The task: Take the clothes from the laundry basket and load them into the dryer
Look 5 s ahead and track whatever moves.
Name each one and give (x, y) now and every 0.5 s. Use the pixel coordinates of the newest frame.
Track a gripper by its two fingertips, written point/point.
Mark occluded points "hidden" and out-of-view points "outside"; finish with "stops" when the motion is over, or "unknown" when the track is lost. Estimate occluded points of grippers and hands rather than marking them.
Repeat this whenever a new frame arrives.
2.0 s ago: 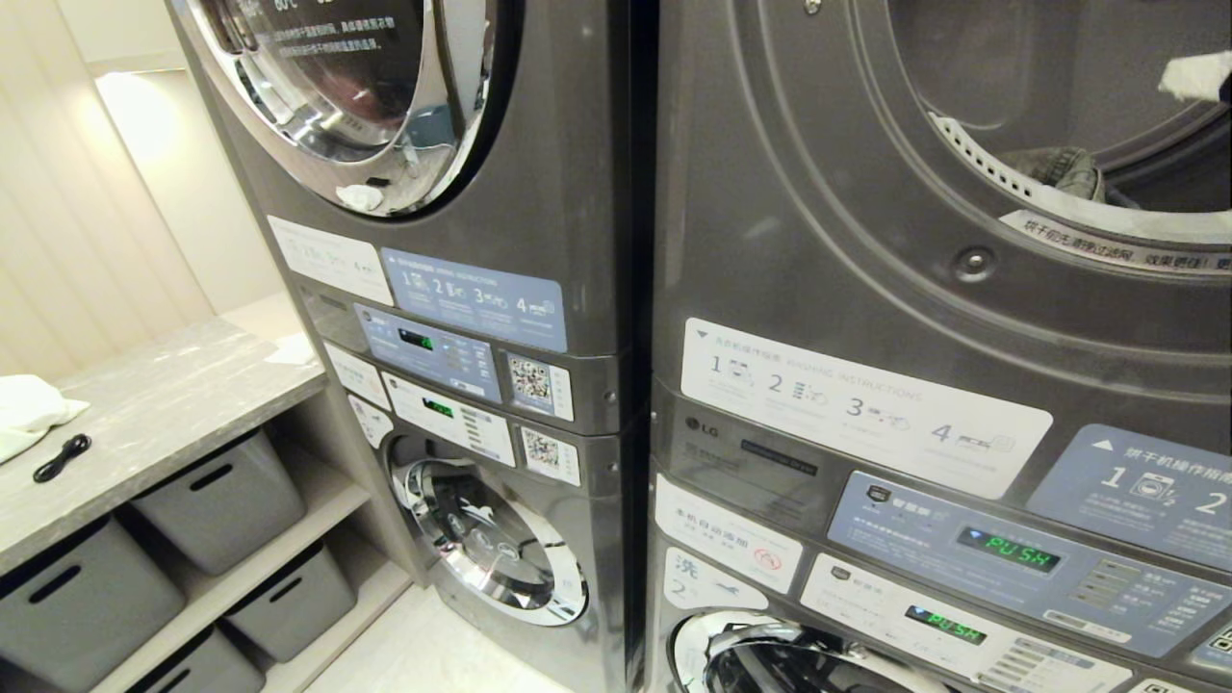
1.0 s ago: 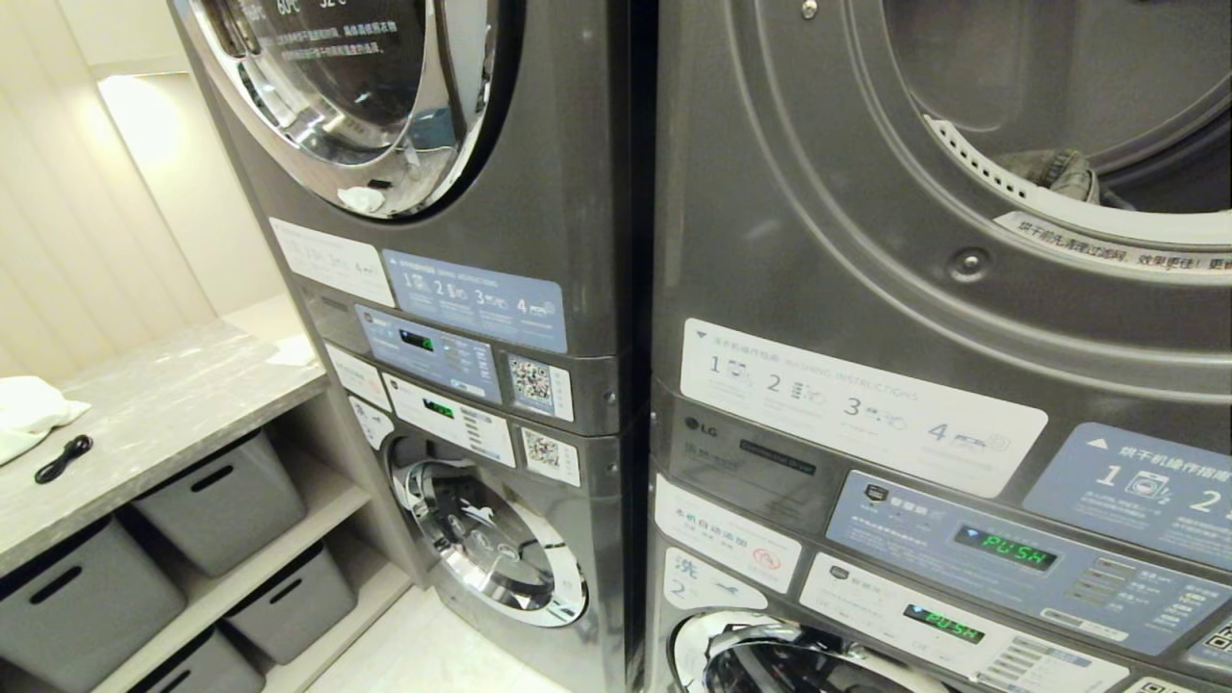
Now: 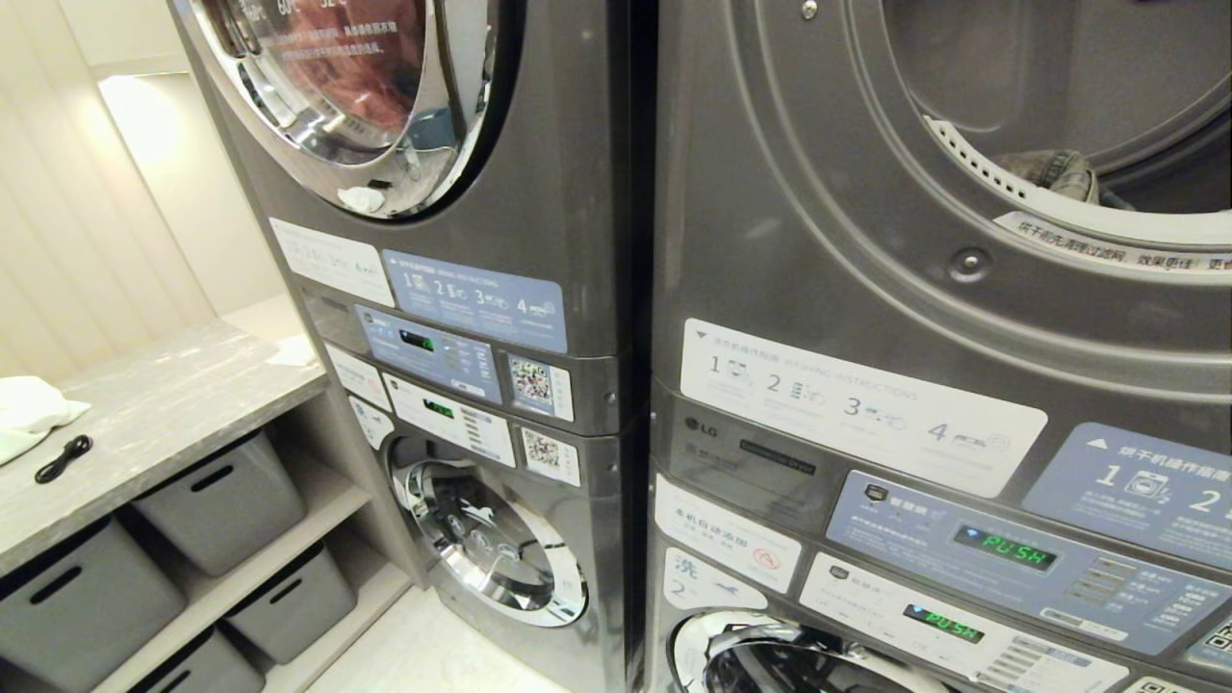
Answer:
round dryer door: hidden hidden hidden hidden hidden hidden (1197, 125) (1199, 125) (1199, 125) (1174, 130) (1140, 126)

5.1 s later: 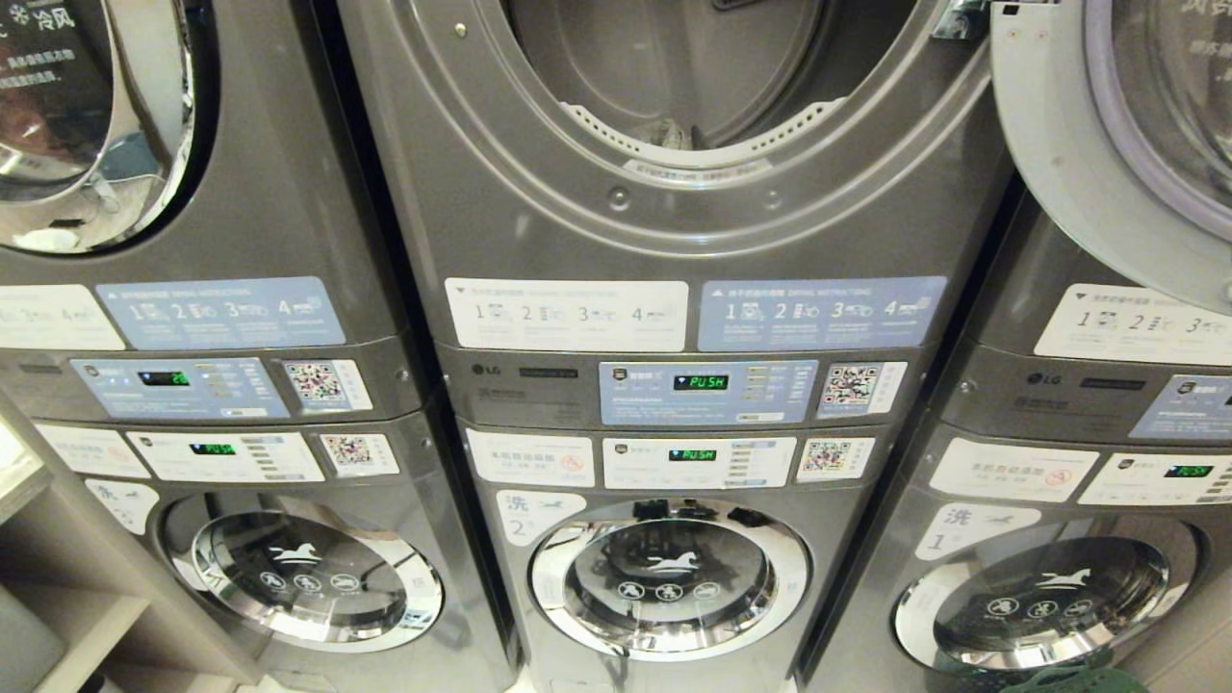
round dryer door: (1136, 125) (1143, 125) (1098, 123) (1050, 121) (1001, 119) (958, 114) (943, 112) (934, 112) (922, 112) (916, 114) (912, 116)

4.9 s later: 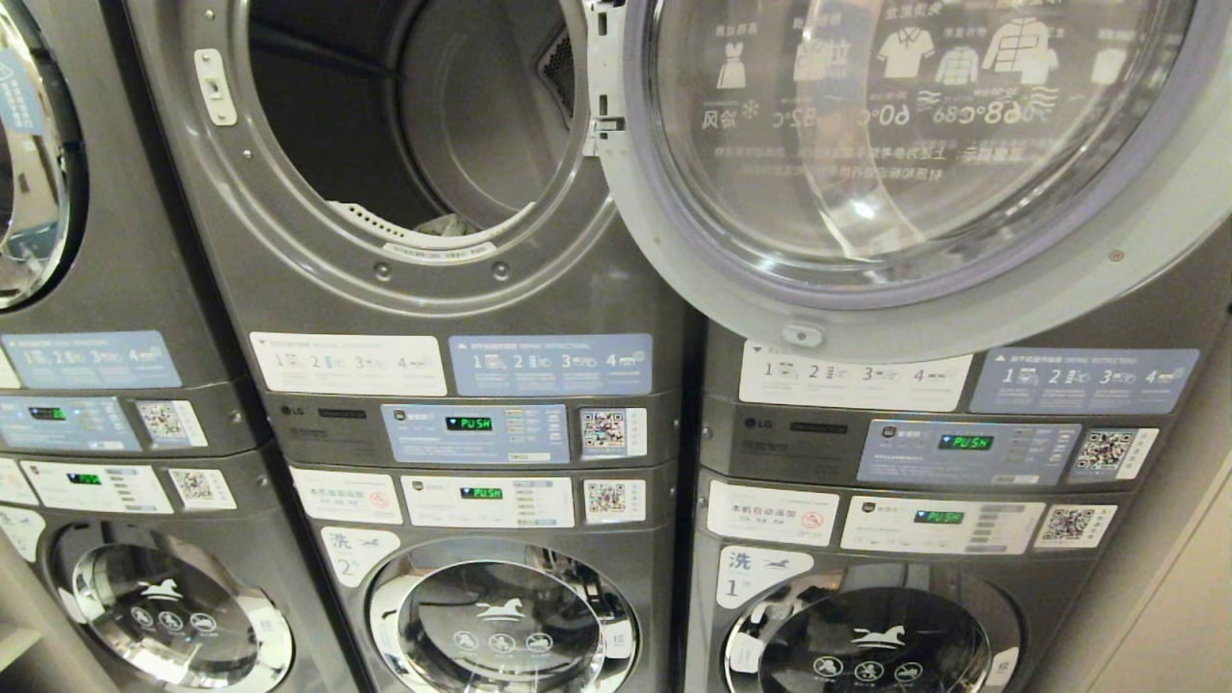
round dryer door: (912, 116) (912, 116) (912, 125) (855, 141) (760, 157) (633, 164) (493, 156) (377, 128) (316, 109) (336, 103) (356, 96)
right gripper: outside (1166, 239)/(1174, 225) (1150, 257)/(1158, 240) (1117, 250)/(1126, 231) (1063, 220)/(1075, 198) (863, 195)/(877, 170) (596, 194)/(609, 169) (412, 251)/(425, 230) (443, 307)/(454, 290) (796, 361)/(806, 345) (1149, 416)/(1157, 400)

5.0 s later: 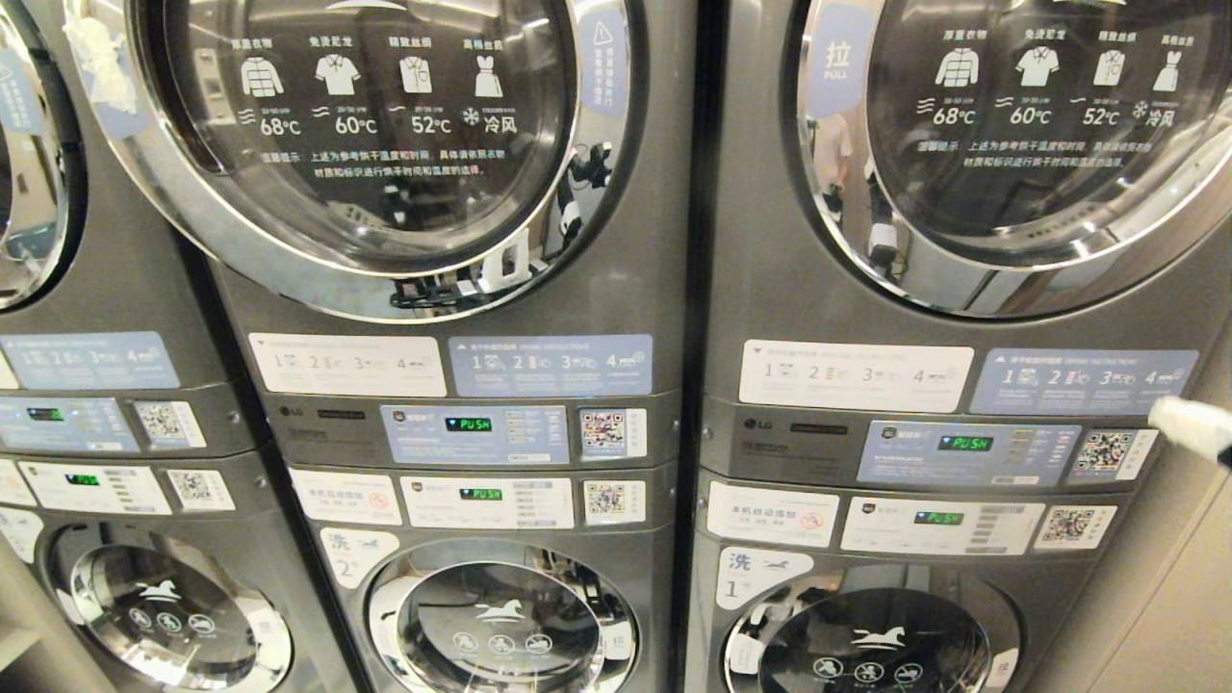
round dryer door: (356, 96) (358, 96) (358, 96) (349, 100) (300, 100) (313, 102) (358, 103) (447, 100) (457, 100) stops
left gripper: outside outside outside outside outside outside outside outside outside (50, 79)/(54, 94) (98, 61)/(103, 77)

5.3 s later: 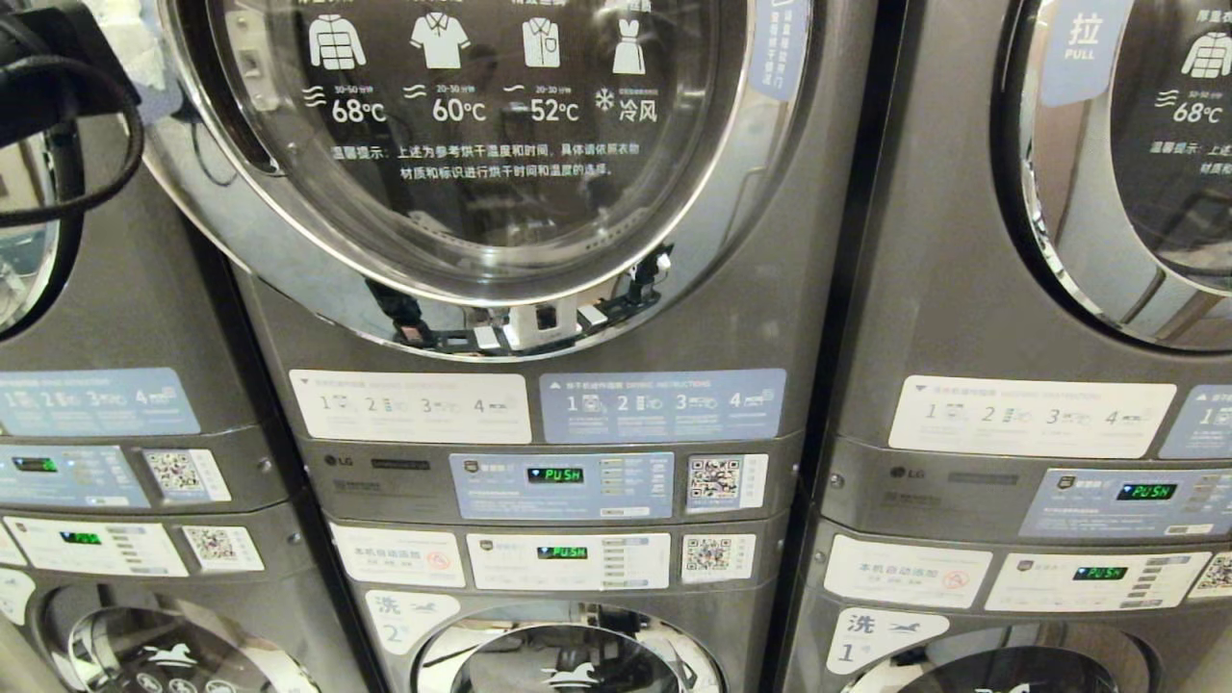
round dryer door: (456, 98) (480, 96) (499, 96) stops
left gripper: (146, 42)/(152, 60) (177, 26)/(183, 43) (209, 13)/(216, 29) (228, 11)/(236, 27) (215, 3)/(222, 17) outside outside outside outside outside outside

